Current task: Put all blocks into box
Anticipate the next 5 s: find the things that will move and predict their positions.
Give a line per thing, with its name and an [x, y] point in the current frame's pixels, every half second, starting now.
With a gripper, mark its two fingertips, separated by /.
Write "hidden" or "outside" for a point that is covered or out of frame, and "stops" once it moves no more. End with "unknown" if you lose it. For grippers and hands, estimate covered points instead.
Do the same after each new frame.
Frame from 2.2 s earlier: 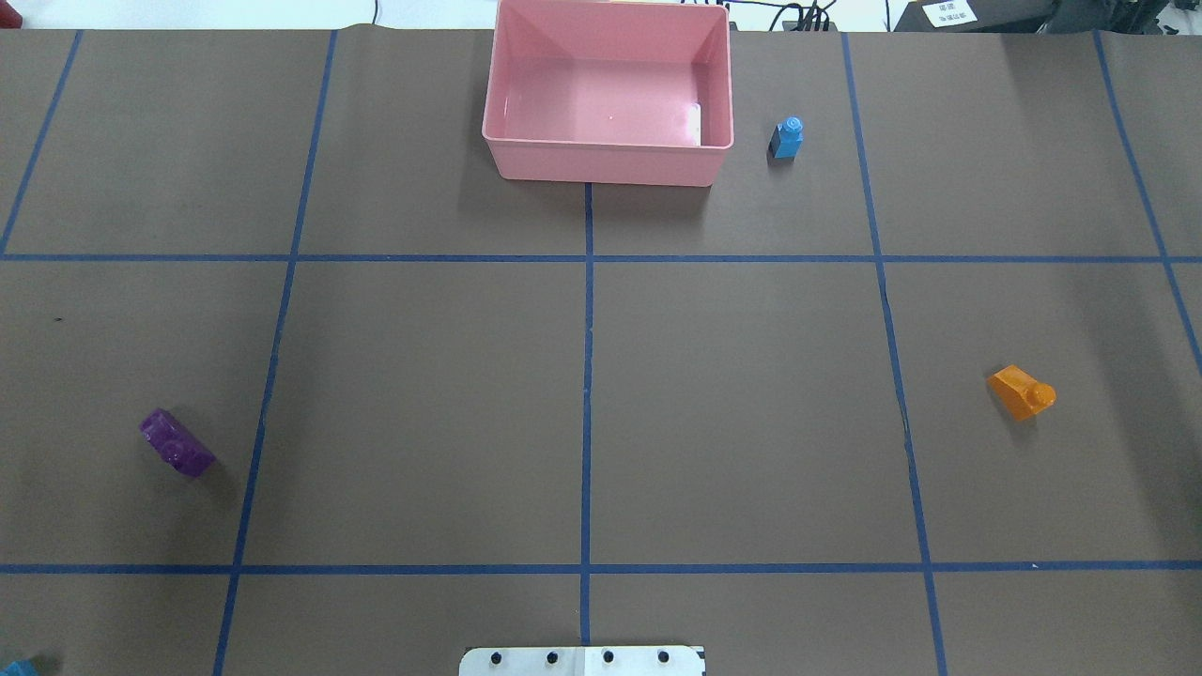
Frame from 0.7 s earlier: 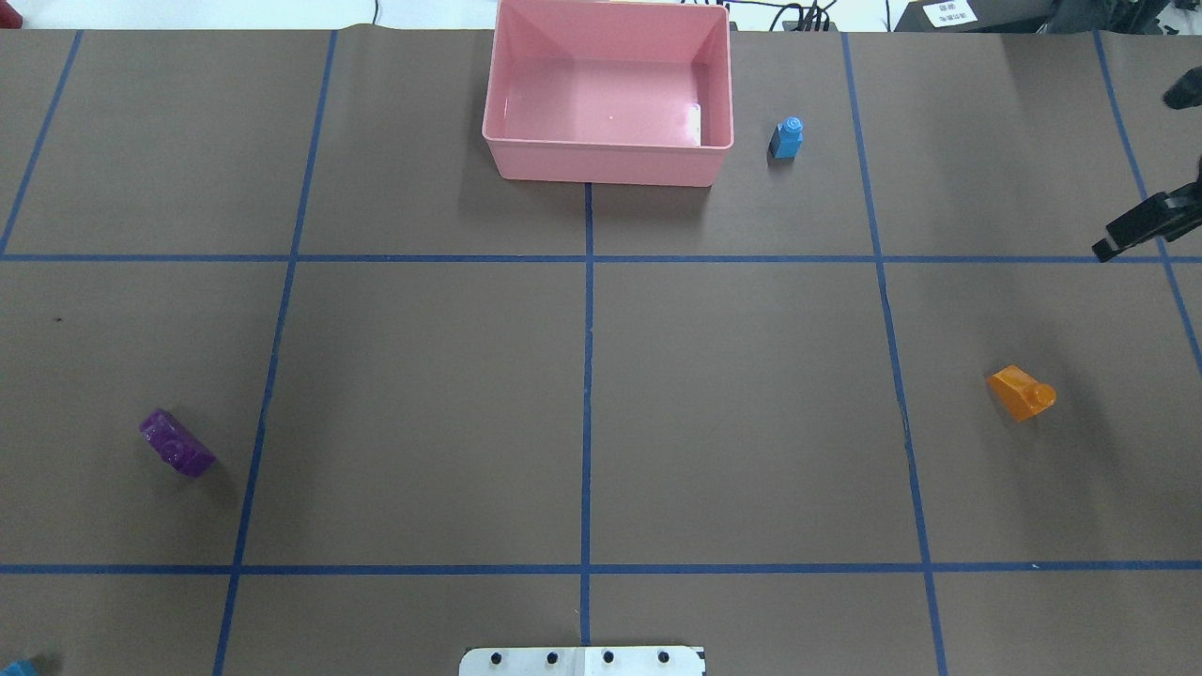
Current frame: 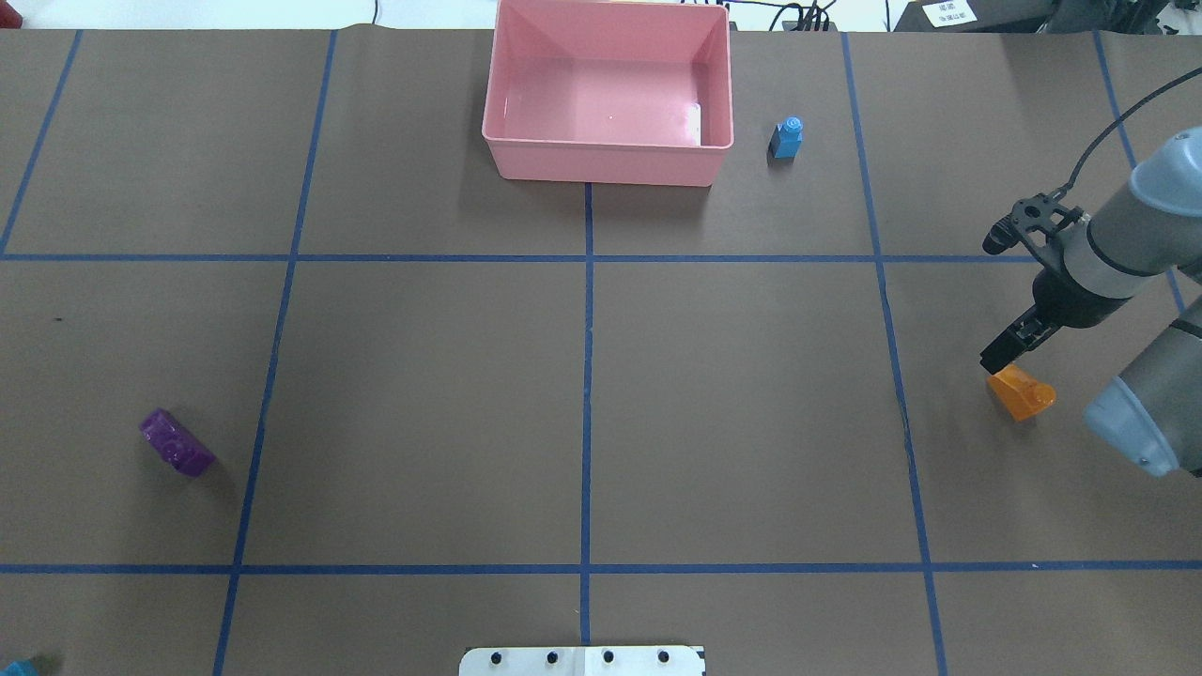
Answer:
orange block: [1022, 392] [1022, 392] [1022, 392] [1022, 389] [1035, 369] [1073, 314] [1094, 250] [1121, 157] [1142, 94] hidden hidden
robot's left gripper: outside outside outside outside outside outside/[22, 288] [33, 341]/[117, 337] [79, 392]/[166, 370] [74, 414]/[155, 381] [96, 441]/[170, 404] [118, 461]/[190, 422]
robot's right gripper: [986, 364]/[1036, 328] [1009, 398]/[1059, 363] [1003, 410]/[1052, 377] [1006, 412]/[1047, 392] [1027, 387]/[1049, 378] [1070, 328]/[1094, 321] [1074, 280]/[1097, 275] [1112, 179]/[1134, 177] [1112, 43]/[1136, 48] outside outside

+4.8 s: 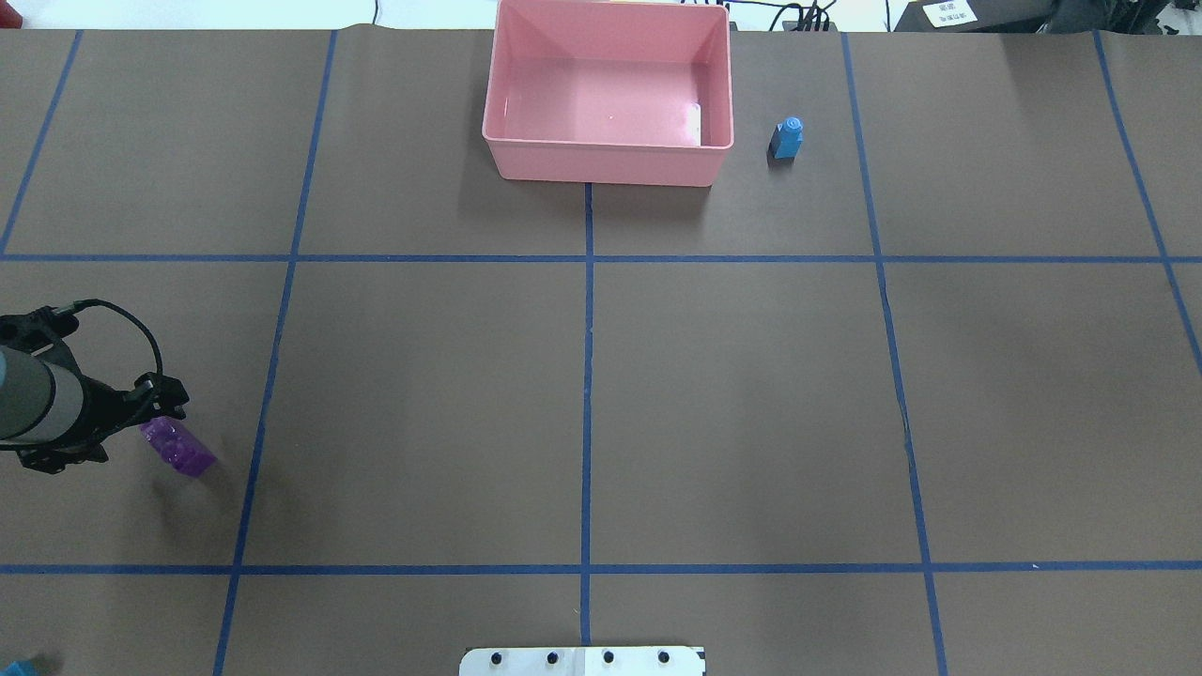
orange block: hidden hidden hidden hidden hidden [654, 11] [661, 60] [665, 83] stops
purple block: [177, 443] [177, 443] [182, 438] [194, 431] [209, 422] [227, 410] [287, 359] [369, 290] [451, 213] [506, 156] [557, 101]
robot's left gripper: [106, 452]/[179, 413] [134, 470]/[205, 432] [167, 467]/[211, 441] [190, 456]/[215, 441] [206, 448]/[232, 432] [225, 436]/[251, 420] [276, 391]/[301, 374] [371, 317]/[396, 298] [456, 234]/[479, 213] [534, 141]/[554, 118] [591, 87]/[608, 63]
robot's right gripper: outside outside outside outside outside [640, 12]/[664, 5] [631, 34]/[666, 23] [634, 20]/[697, 4] [750, 26]/[807, 8] [787, 72]/[840, 47] [775, 104]/[826, 76]

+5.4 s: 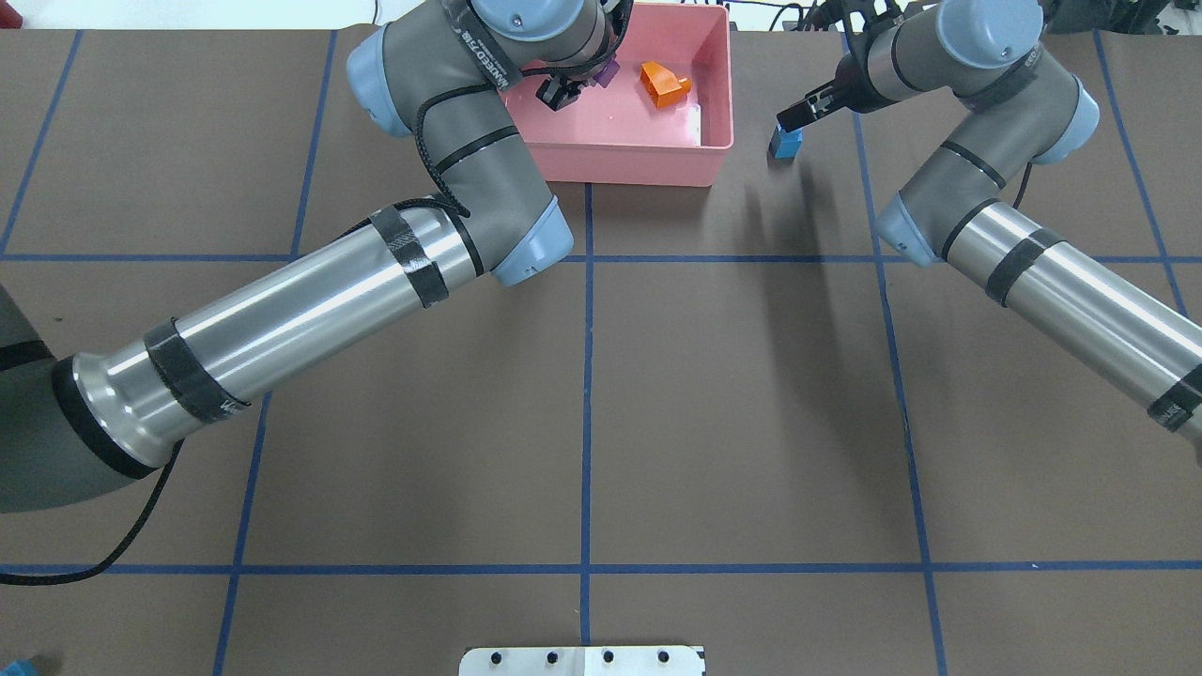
purple block: [594, 62] [594, 65] hidden hidden [595, 118] stops
small blue block: [787, 137] [787, 137] [787, 137] [787, 138] [790, 135] [806, 114] [814, 61] [753, 37] [692, 14] [659, 85] [645, 111]
robot's left gripper: [590, 78]/[607, 55] [587, 79]/[604, 57] [590, 77]/[607, 55] [580, 88]/[620, 36] [592, 81]/[638, 22] [608, 83]/[657, 21] [569, 111]/[633, 60] [432, 190]/[509, 158] [333, 246]/[417, 229] [240, 317]/[327, 318] [138, 418]/[226, 437]
robot's right gripper: [779, 122]/[829, 93] [771, 144]/[819, 115] [770, 157]/[816, 128] [761, 150]/[804, 124] [767, 144]/[795, 128] [792, 114]/[810, 104] [803, 50]/[823, 43] outside [670, 3]/[694, 0] [649, 40]/[681, 35] [635, 34]/[699, 25]

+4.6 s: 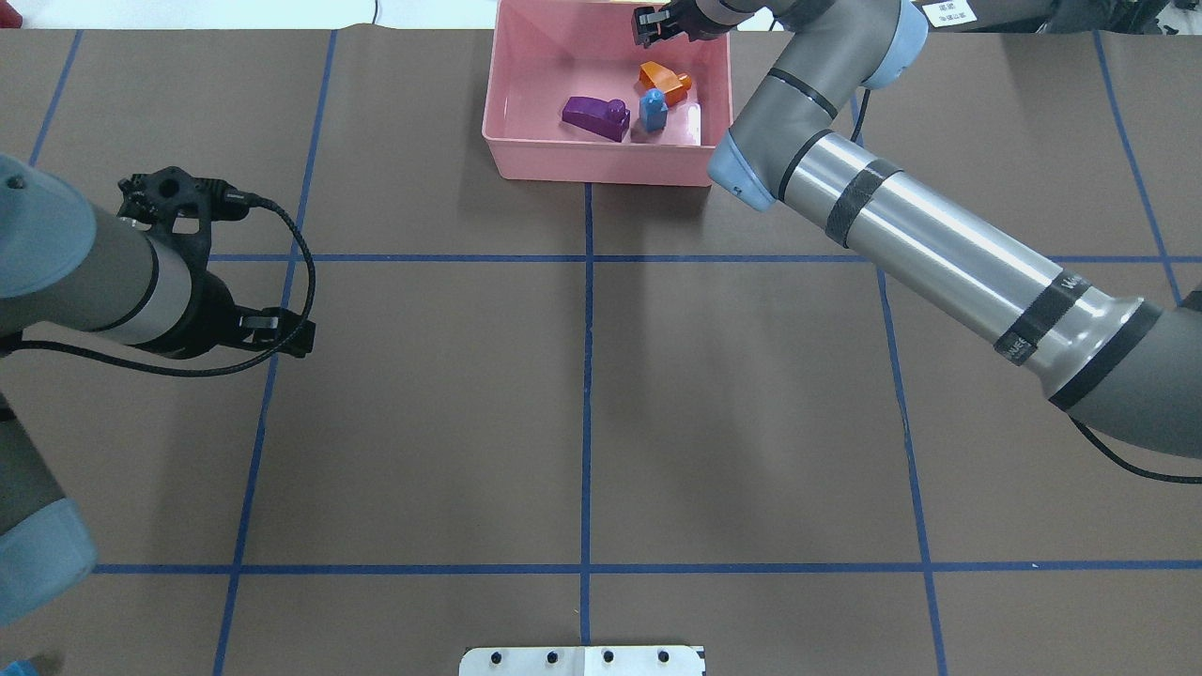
long blue block: [15, 670] [15, 670] [15, 670] [15, 670] [15, 670] [15, 670] [15, 670] [15, 670] [15, 670] [22, 672] [42, 672]
robot's left gripper: [212, 341]/[300, 348] [121, 447]/[208, 469] [37, 519]/[111, 563] outside/[25, 618] outside outside outside outside outside outside outside
robot's right gripper: [644, 43]/[686, 36] [633, 29]/[697, 21] [666, 31]/[730, 25] [711, 39]/[776, 35] [792, 55]/[863, 58] [862, 93]/[936, 96] [933, 115]/[1006, 116] [996, 158]/[1068, 154] [1044, 188]/[1117, 182] [1091, 212]/[1164, 201] [1155, 267]/outside

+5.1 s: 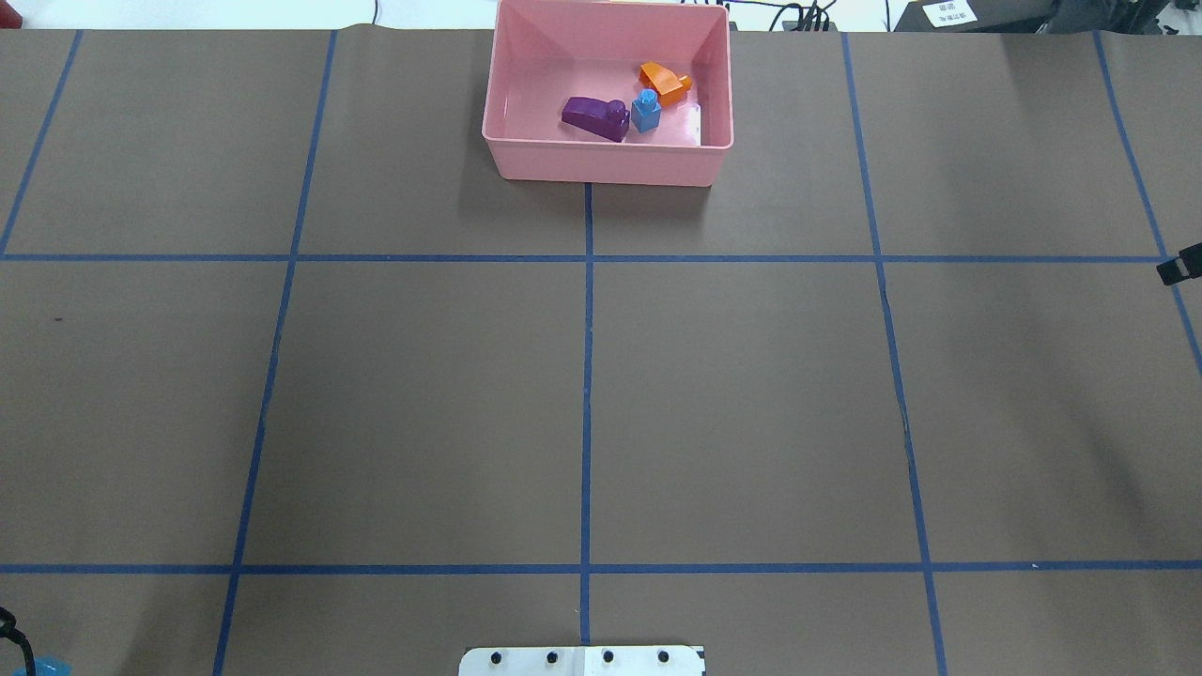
long blue block: [45, 672] [134, 661] [223, 635] [303, 532] [354, 477] [435, 379] [449, 360] [471, 336] [515, 292] [571, 234] [627, 174]
robot's left gripper: outside outside [213, 642]/[236, 648] [291, 547]/[312, 550] [395, 441]/[415, 439] [426, 394]/[447, 391] [444, 372]/[465, 368] [451, 363]/[473, 359] [503, 312]/[528, 305] [598, 227]/[623, 216] [634, 180]/[659, 167]
robot's right gripper: [1163, 277]/outside outside outside outside outside outside outside outside outside outside outside

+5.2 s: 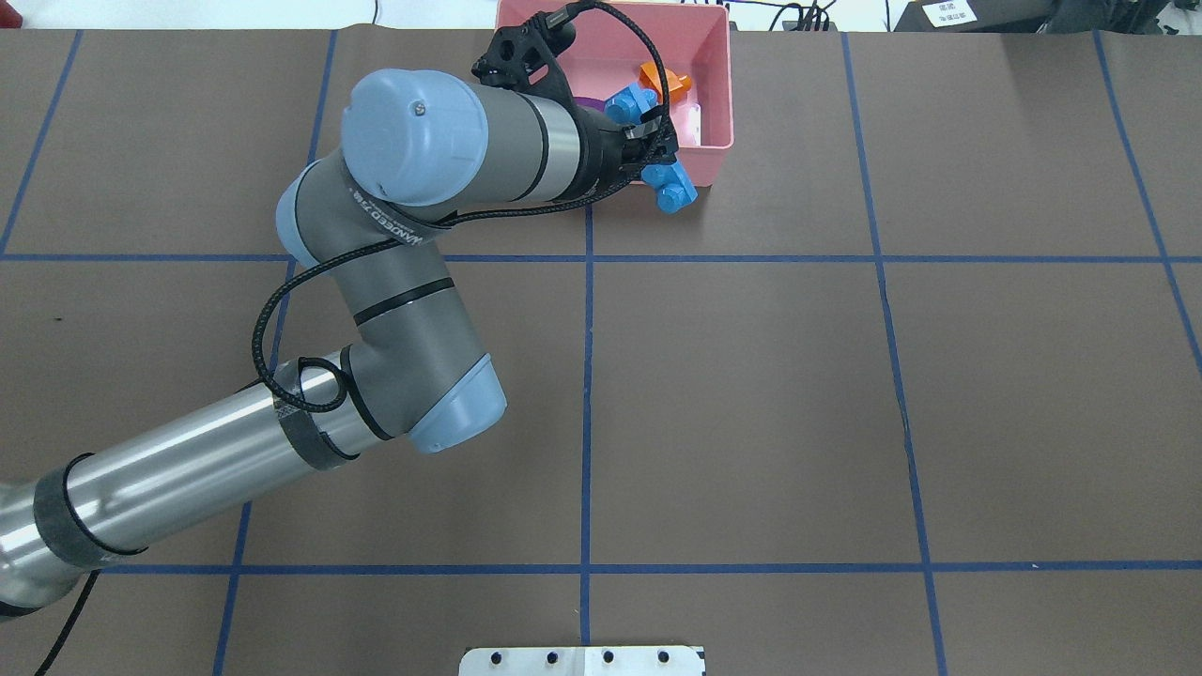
long blue block: [652, 148] [674, 101] [671, 67] [604, 42] [559, 61] [555, 86] stops
green block: hidden hidden hidden hidden hidden hidden hidden [1196, 100] [945, 22] [781, 25] [659, 38]
robot's left gripper: [645, 164]/[671, 150] [672, 119]/[698, 102] [665, 87]/[687, 67] [603, 63]/[617, 39] [549, 51]/[558, 24] [558, 91]/[584, 23] [546, 82]/[578, 10] [453, 82]/[501, 17] [292, 126]/[359, 82] [181, 168]/[262, 140] [95, 205]/[186, 185]
robot's right gripper: outside outside outside outside outside outside outside outside outside outside [633, 37]/[658, 36]

